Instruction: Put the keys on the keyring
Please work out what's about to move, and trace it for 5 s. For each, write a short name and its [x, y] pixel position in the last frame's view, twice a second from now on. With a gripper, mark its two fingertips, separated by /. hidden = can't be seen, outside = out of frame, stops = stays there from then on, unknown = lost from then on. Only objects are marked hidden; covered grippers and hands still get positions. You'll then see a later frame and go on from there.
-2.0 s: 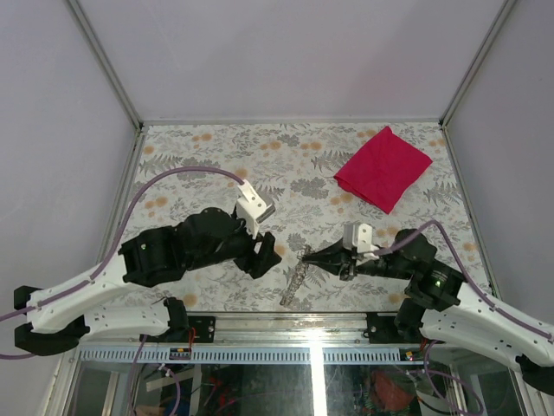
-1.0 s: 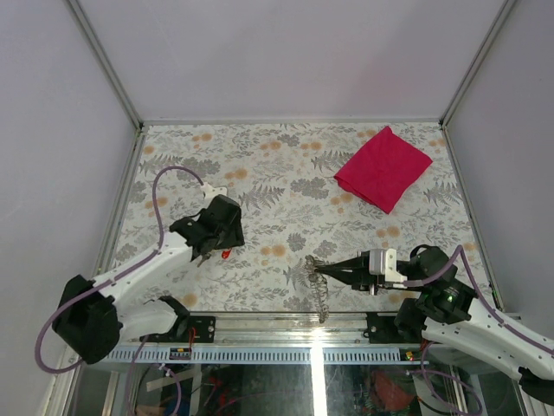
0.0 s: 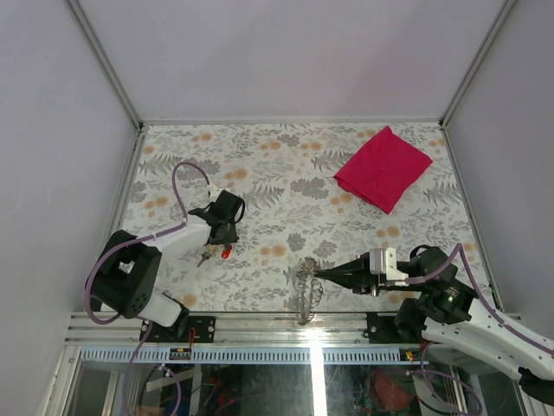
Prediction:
large metal keyring with small rings: [307, 290] [307, 291] [305, 291] [298, 283] [291, 275] [282, 281] [275, 288] [271, 286] [262, 291] [266, 278] [279, 260]
key with red tag: [228, 249] [228, 247] [244, 230] [263, 212] [268, 212] [268, 216] [266, 220] [261, 226] [259, 230] [262, 229] [271, 217]
robot's left gripper: [224, 239]/[230, 238] [228, 238]/[229, 238] [239, 223]/[240, 223] [265, 203]/[265, 203] [272, 199]/[272, 199] [273, 203]/[273, 204] [268, 208]/[268, 209] [263, 217]/[263, 218] [263, 222]/[263, 223] [266, 219]/[266, 220] [268, 208]/[268, 209]
robot's right gripper: [314, 273]/[314, 273] [313, 273]/[313, 273] [310, 273]/[310, 273] [297, 266]/[297, 266] [288, 255]/[288, 255] [288, 262]/[288, 262] [274, 257]/[274, 257] [268, 268]/[268, 268] [260, 264]/[260, 264] [264, 258]/[264, 258] [276, 241]/[276, 241]

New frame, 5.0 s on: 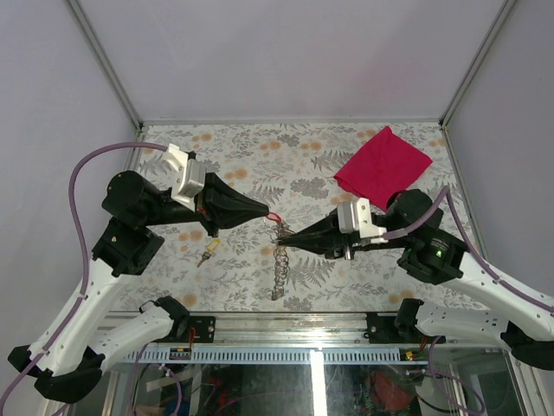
large metal keyring with small rings: [280, 259] [278, 256] [275, 253] [272, 251] [256, 254] [252, 256] [259, 251] [261, 249] [256, 251] [255, 249] [258, 247]
key with red tag: [272, 216] [263, 216] [255, 216] [247, 216] [245, 218] [245, 218] [243, 218] [243, 218] [245, 218] [247, 217] [251, 215]
robot's left gripper: [269, 207]/[269, 208] [253, 195]/[253, 196] [244, 201]/[243, 202] [245, 202]/[245, 203] stops
robot's right gripper: [279, 241]/[279, 241] [278, 237]/[278, 237] [266, 224]/[266, 224] [261, 220]/[261, 220] [255, 218]/[255, 218] [253, 217]/[253, 217] [251, 216]/[251, 216] [251, 215]/[251, 215] [253, 212]/[253, 212] [255, 209]/[255, 209] [259, 206]/[259, 206]

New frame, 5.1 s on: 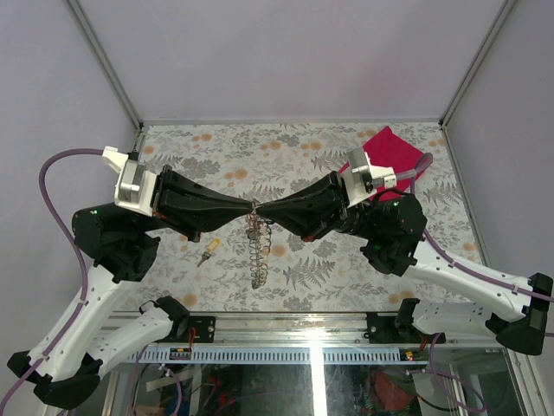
large metal keyring with small rings: [259, 246] [269, 239] [271, 234] [268, 231] [270, 228] [269, 229] [267, 228] [267, 227] [268, 226] [274, 230] [276, 246]
key with red tag: [252, 215] [253, 216] [255, 215] [271, 217] [279, 215] [278, 213] [277, 212] [273, 211] [271, 212] [273, 214] [274, 228]
robot's left gripper: [248, 203]/[248, 204] [252, 202]/[252, 203] [253, 202]/[253, 203] [248, 203]/[248, 211] [257, 180]/[257, 198] [258, 179]/[259, 194] [262, 181]/[263, 196] [264, 187]/[264, 195] [265, 192]/[265, 193] [268, 195]/[269, 196] [274, 224]/[274, 225]
robot's right gripper: [259, 206]/[259, 206] [261, 200]/[261, 200] [264, 195]/[264, 195] [269, 190]/[269, 190] [272, 193]/[272, 193] [271, 196]/[271, 196] [271, 196]/[271, 196] [270, 195]/[270, 195] [269, 194]/[269, 194] [285, 208]/[287, 201] [289, 214]/[293, 203]

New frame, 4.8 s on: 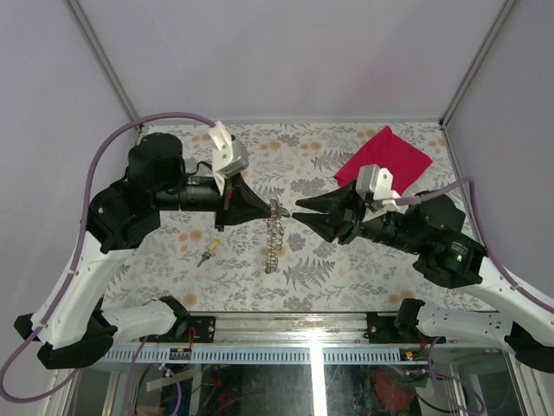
large metal keyring with small rings: [274, 236] [278, 268] [276, 254] [276, 261] [277, 269] [278, 268] [279, 269] [280, 272] [281, 276] stops
key with red tag: [276, 218] [271, 248] [270, 236] [271, 243] [270, 246] [269, 243] [269, 245] [269, 250] [270, 255] [273, 254] [276, 256]
robot's left gripper: [271, 210]/[271, 211] [272, 234]/[272, 235] [270, 234]/[270, 235] [272, 234]/[272, 235] [272, 236]/[272, 237] [268, 231]/[269, 238] [268, 226]/[270, 241] [274, 228]/[275, 247] [279, 237]/[279, 249] [278, 246]/[278, 256] [277, 250]/[277, 252]
robot's right gripper: [293, 212]/[296, 202] [283, 223]/[285, 210] [283, 223]/[283, 213] [276, 238]/[275, 229] [273, 241]/[272, 236] [274, 239]/[274, 239] [276, 240]/[276, 240] [277, 249]/[277, 249] stops

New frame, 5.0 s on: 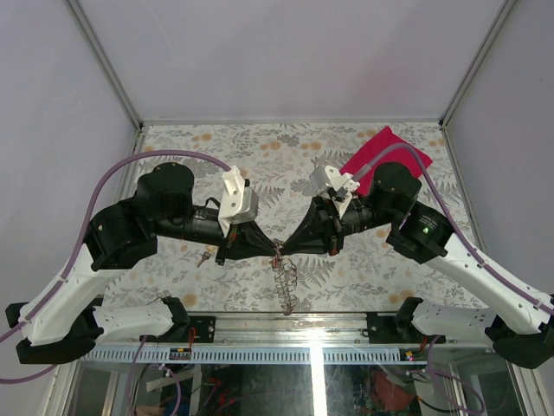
large metal keyring with small rings: [285, 277] [283, 273] [284, 269] [281, 273] [285, 282] [288, 283] [286, 283] [284, 276] [285, 270] [288, 266] [291, 262]
key with red tag: [276, 257] [276, 254] [275, 243] [276, 251] [275, 258] [274, 263] [277, 262] [280, 256] [281, 251] [285, 247] [288, 243]
robot's left gripper: [277, 250]/[277, 252] [276, 246]/[276, 248] [272, 247]/[272, 250] [262, 234]/[262, 246] [275, 238]/[274, 255] [278, 250]/[277, 257] [278, 254]/[277, 256] [276, 253]/[276, 254] [279, 245]/[279, 246] [278, 226]/[278, 232] [288, 220]/[288, 232]
robot's right gripper: [281, 250]/[281, 250] [280, 245]/[280, 245] [282, 239]/[282, 239] [280, 247]/[280, 247] [281, 255]/[281, 255] [282, 255]/[282, 255] [283, 255]/[283, 255] [284, 249]/[284, 249] [285, 238]/[285, 238] [291, 233]/[291, 233] [293, 232]/[293, 232]

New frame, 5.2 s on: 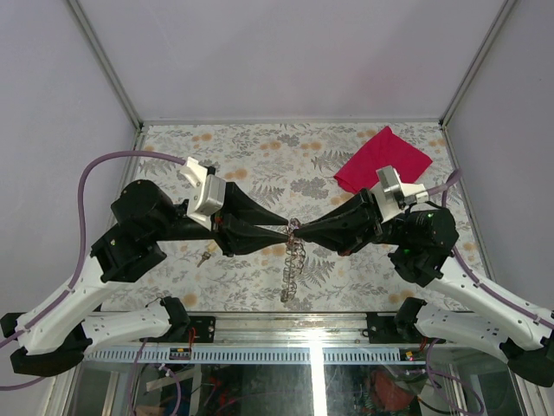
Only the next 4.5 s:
large metal keyring with small rings: [293, 260] [298, 260] [297, 255] [287, 253] [283, 257] [290, 262] [286, 262] [283, 267] [296, 271] [302, 274]
key with red tag: [290, 241] [291, 241] [292, 238] [288, 238] [282, 243] [281, 247] [283, 244] [283, 247] [283, 254] [286, 253]
robot's left gripper: [290, 223]/[290, 235] [295, 227]/[295, 234] [296, 226]/[297, 228] [288, 225]/[288, 227] [281, 238]/[282, 238] [281, 239]/[281, 240] [281, 236]/[282, 241] [276, 220]/[281, 248] [285, 228]/[286, 246] [290, 239]/[290, 249]
robot's right gripper: [296, 229]/[296, 229] [296, 228]/[296, 228] [297, 226]/[297, 225] [301, 230]/[302, 220] [287, 236]/[287, 225] [284, 241]/[284, 233] [283, 236]/[283, 236] [289, 239]/[289, 239] [290, 244]/[290, 244] [298, 244]/[298, 244]

